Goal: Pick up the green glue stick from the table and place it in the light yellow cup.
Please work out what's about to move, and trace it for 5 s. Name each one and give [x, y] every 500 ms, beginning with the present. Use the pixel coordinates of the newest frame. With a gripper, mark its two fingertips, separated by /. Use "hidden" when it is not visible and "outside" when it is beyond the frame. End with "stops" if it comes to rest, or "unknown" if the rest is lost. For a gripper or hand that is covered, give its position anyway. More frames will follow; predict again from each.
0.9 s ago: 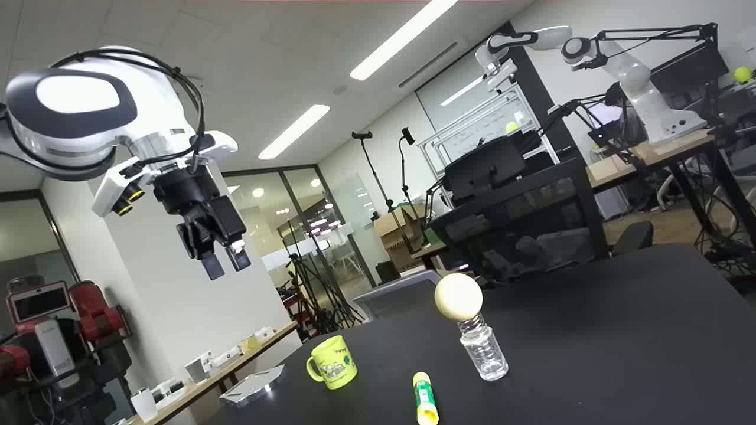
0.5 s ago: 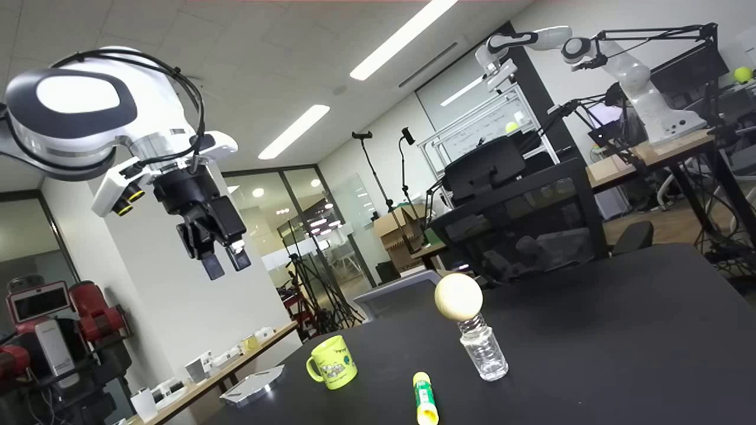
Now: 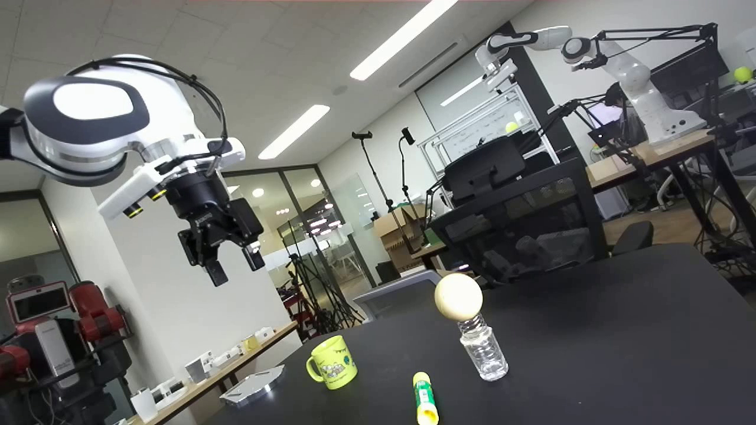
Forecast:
green glue stick: [425, 399] [425, 399] [425, 399] [425, 399] [425, 399] [425, 399] [425, 399] [421, 401] [409, 401] [386, 381] [357, 350]
gripper: [258, 268]/[224, 282] [327, 272]/[288, 292] [379, 278]/[342, 298] [382, 284]/[345, 303] [413, 327]/[374, 347] [427, 354]/[386, 374] [430, 370]/[388, 389] [432, 388]/[398, 403] [423, 399]/[407, 405] [391, 381]/[377, 383] [349, 352]/[339, 351]

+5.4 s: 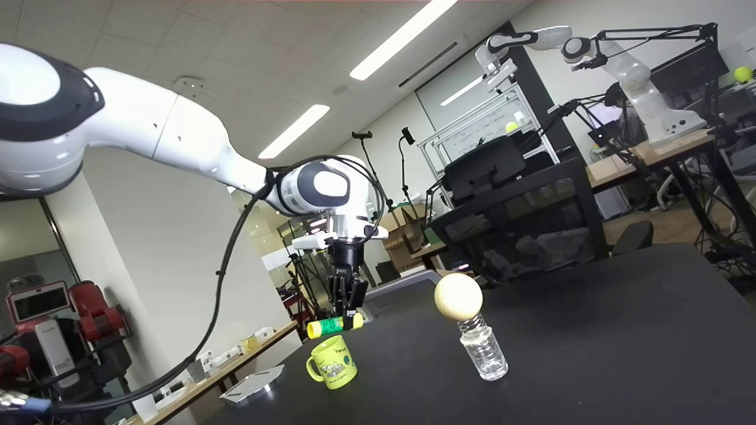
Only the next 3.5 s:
green glue stick: [334, 325] [321, 322] [307, 319] [303, 322] [305, 328] [307, 335] [320, 349] [328, 359]
gripper: [348, 331]/[341, 328] [347, 316]/[341, 312] [319, 320]/[314, 315] [305, 337]/[302, 331] [311, 343]/[308, 336] [314, 345]/[312, 337] [317, 342]/[312, 324] unknown

